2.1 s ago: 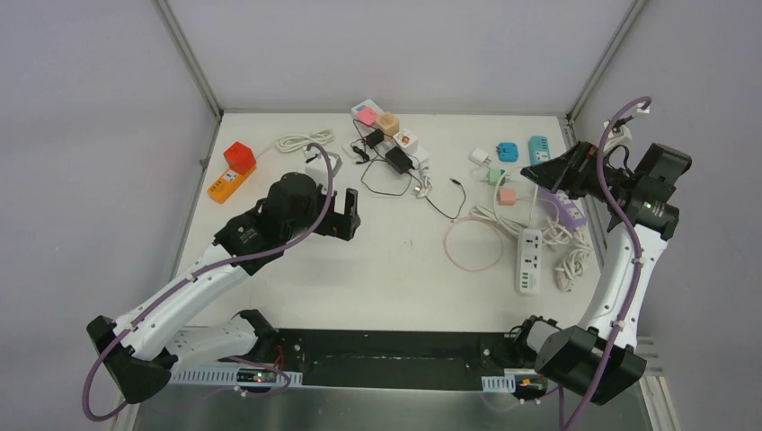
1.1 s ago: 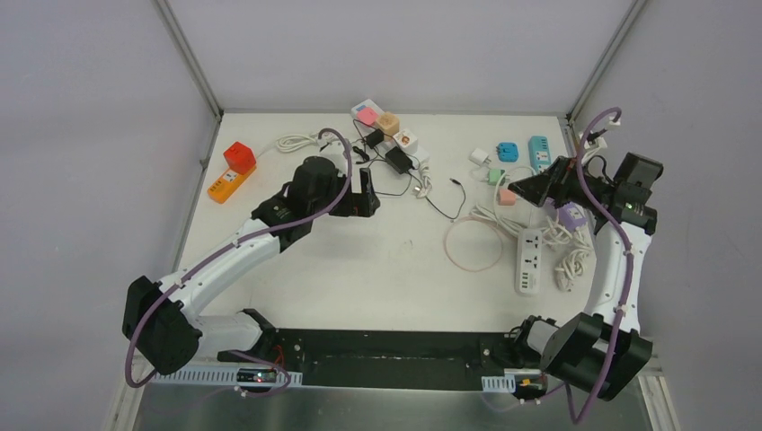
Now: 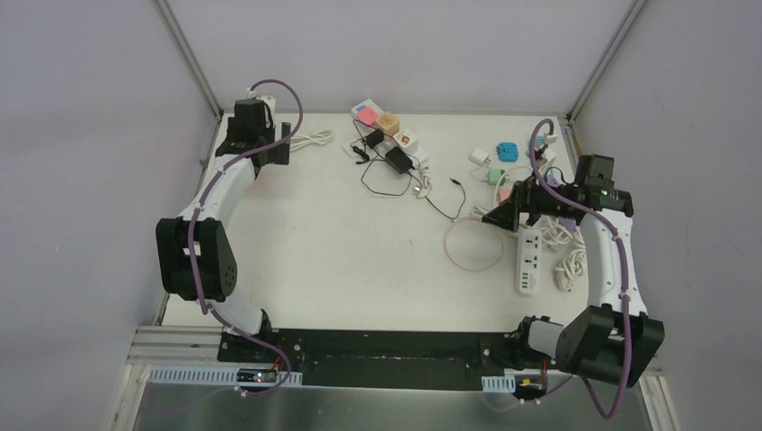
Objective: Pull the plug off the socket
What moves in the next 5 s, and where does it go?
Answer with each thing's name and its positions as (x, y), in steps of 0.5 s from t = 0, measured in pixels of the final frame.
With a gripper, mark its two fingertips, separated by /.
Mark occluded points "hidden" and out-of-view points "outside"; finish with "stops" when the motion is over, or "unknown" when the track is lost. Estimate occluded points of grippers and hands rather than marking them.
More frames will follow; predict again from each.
orange power strip: hidden hidden (232, 180) (232, 180) (232, 180) (232, 180) (233, 180) (234, 180) (279, 204) (326, 229) (375, 256)
red cube plug: hidden hidden (239, 157) (239, 157) (239, 157) (239, 157) (241, 160) (243, 160) (288, 183) (335, 207) hidden
robot's left gripper: (249, 141)/(280, 150) (236, 136)/(266, 146) (233, 141)/(263, 151) (233, 142)/(262, 150) (225, 143)/(252, 149) (227, 137)/(255, 144) (232, 147)/(259, 154) (239, 150)/(258, 154) (254, 167)/(275, 167) (325, 194)/(347, 198) (389, 226)/(412, 232)
robot's right gripper: (483, 218)/(498, 205) (492, 226)/(508, 211) (494, 228)/(508, 213) (492, 229)/(506, 214) (485, 233)/(498, 217) (484, 234)/(497, 219) (484, 235)/(496, 220) (484, 235)/(496, 220) (481, 236)/(492, 220) (469, 235)/(480, 219) (461, 238)/(472, 218)

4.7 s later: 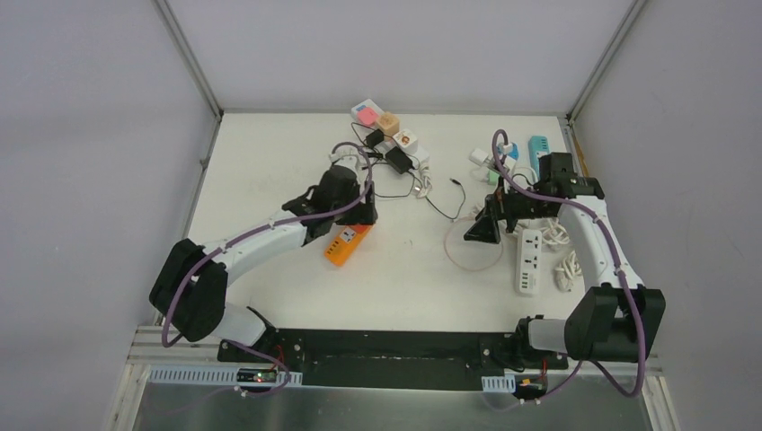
orange power strip: (350, 240) (397, 270) (406, 271) (406, 270) (406, 270) (406, 270) (406, 270) (406, 271) (409, 272) (412, 269) (414, 266)
red cube plug: (360, 219) hidden hidden (413, 244) (413, 244) (413, 244) (413, 244) (413, 245) (417, 246) (421, 244) (425, 242)
robot's left gripper: (357, 208)/(379, 213) (401, 234)/(425, 238) (404, 234)/(434, 237) (401, 232)/(432, 241) (382, 235)/(410, 252) (368, 254)/(394, 270) (370, 261)/(395, 275) (368, 264)/(392, 276) (373, 270)/(395, 277) (392, 267)/(407, 268) (422, 271)/(425, 270)
robot's right gripper: (465, 236)/(475, 219) (461, 238)/(471, 218) (461, 238)/(471, 218) (461, 239)/(471, 218) (458, 247)/(465, 223) (424, 255)/(434, 227) (410, 258)/(421, 229) (407, 259)/(416, 236) (416, 255)/(423, 237) (424, 248)/(431, 231) (424, 247)/(431, 230)

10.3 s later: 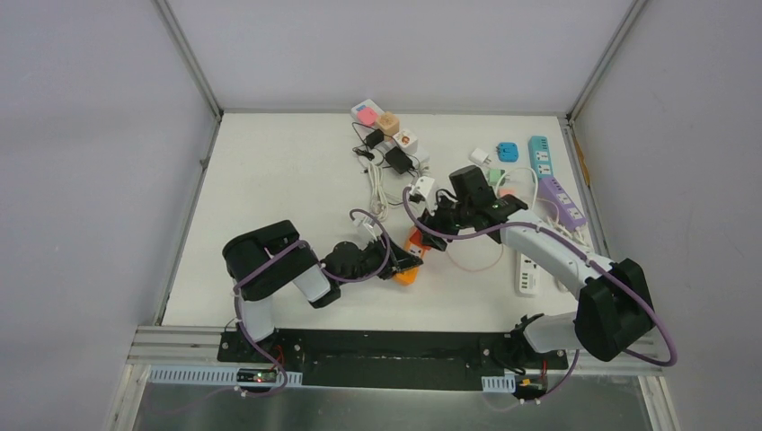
orange power strip: (414, 256) (416, 252) (417, 252) (417, 253) (418, 252) (417, 253) (410, 250) (400, 246) (395, 248) (388, 248) (382, 249)
robot's left gripper: (419, 259)/(422, 258) (421, 256)/(424, 255) (421, 255)/(424, 254) (421, 257)/(423, 256) (422, 256)/(424, 255) (422, 256)/(424, 255) (420, 258)/(422, 257) (408, 253)/(411, 252) (404, 251)/(407, 249) (394, 252)/(406, 246) (361, 252)/(383, 249)

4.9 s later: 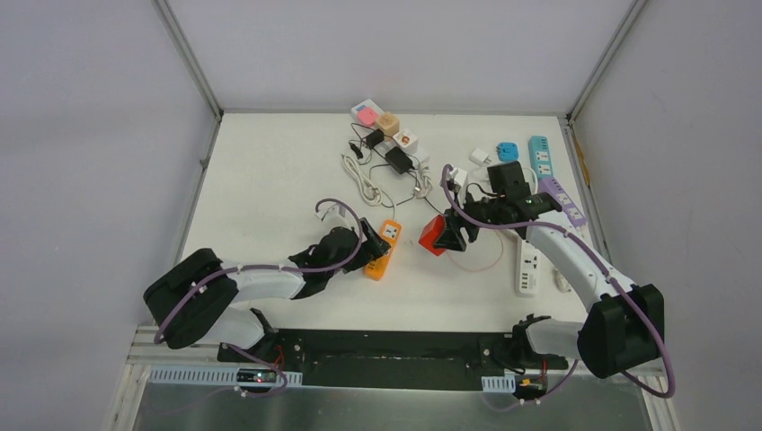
red cube plug: (436, 236) (436, 236) (434, 236) (431, 236) (428, 238) (424, 240) (420, 243) stops
robot's left gripper: (370, 250)/(391, 246) (344, 244)/(368, 245) (343, 235)/(368, 243) (386, 239)/(403, 269) (395, 233)/(409, 265) (407, 227)/(422, 258) (416, 228)/(430, 254) (419, 228)/(435, 252) (421, 230)/(434, 249) (421, 231)/(434, 250) (416, 236)/(429, 254)
robot's right gripper: (434, 244)/(440, 228) (434, 244)/(440, 228) (432, 244)/(438, 231) (429, 240)/(434, 231) (427, 240)/(431, 233) (422, 243)/(425, 237) stops

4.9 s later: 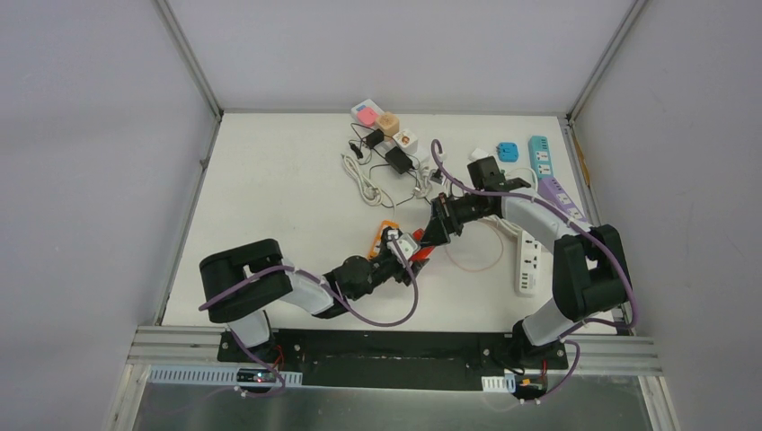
red cube plug: (418, 245) (408, 245) (379, 230) (349, 206) (319, 180) hidden hidden hidden hidden hidden hidden
robot's left gripper: (418, 235)/(430, 253) (408, 236)/(421, 253) (375, 221)/(392, 233) (344, 204)/(362, 208) (311, 179)/(330, 178) (290, 156)/(309, 152) (258, 132)/(273, 123) (251, 148)/(263, 136) (250, 151)/(260, 137) (249, 156)/(258, 143) (247, 157)/(258, 139)
robot's right gripper: (417, 246)/(424, 238) (424, 242)/(431, 234) (428, 240)/(435, 231) (428, 239)/(435, 231) (430, 238)/(437, 230) (441, 235)/(450, 223) (462, 227)/(475, 219) stops

